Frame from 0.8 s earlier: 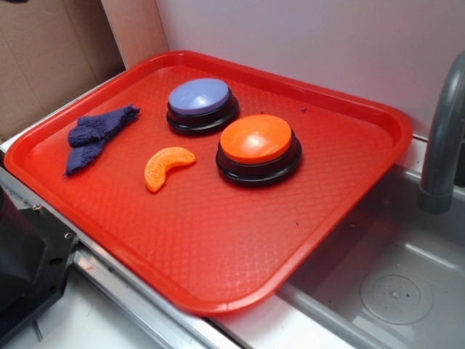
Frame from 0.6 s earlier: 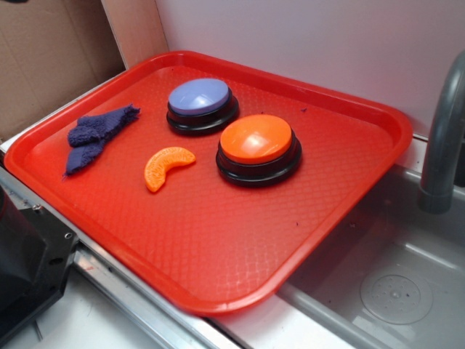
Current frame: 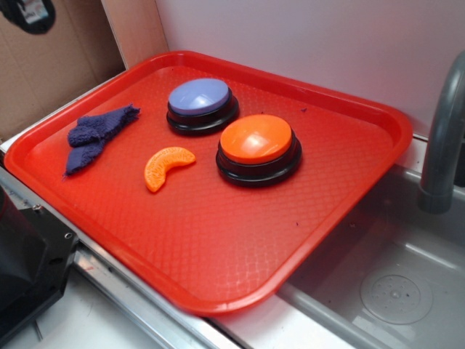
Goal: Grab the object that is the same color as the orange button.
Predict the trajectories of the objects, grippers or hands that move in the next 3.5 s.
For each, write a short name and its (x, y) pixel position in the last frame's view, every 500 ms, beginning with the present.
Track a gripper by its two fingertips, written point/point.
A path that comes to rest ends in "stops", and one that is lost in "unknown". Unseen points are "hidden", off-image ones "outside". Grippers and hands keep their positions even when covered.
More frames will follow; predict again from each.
orange toy fruit slice: (166, 165) (166, 165) (166, 165) (166, 165) (163, 166) (153, 146) (143, 127) (134, 111)
robot's right gripper: (17, 10)/(47, 25) (87, 46)/(108, 71) (132, 90)/(153, 117) (155, 129)/(175, 157) (168, 149)/(185, 174) (170, 154)/(182, 169) (163, 146)/(177, 160) (137, 90)/(154, 102)

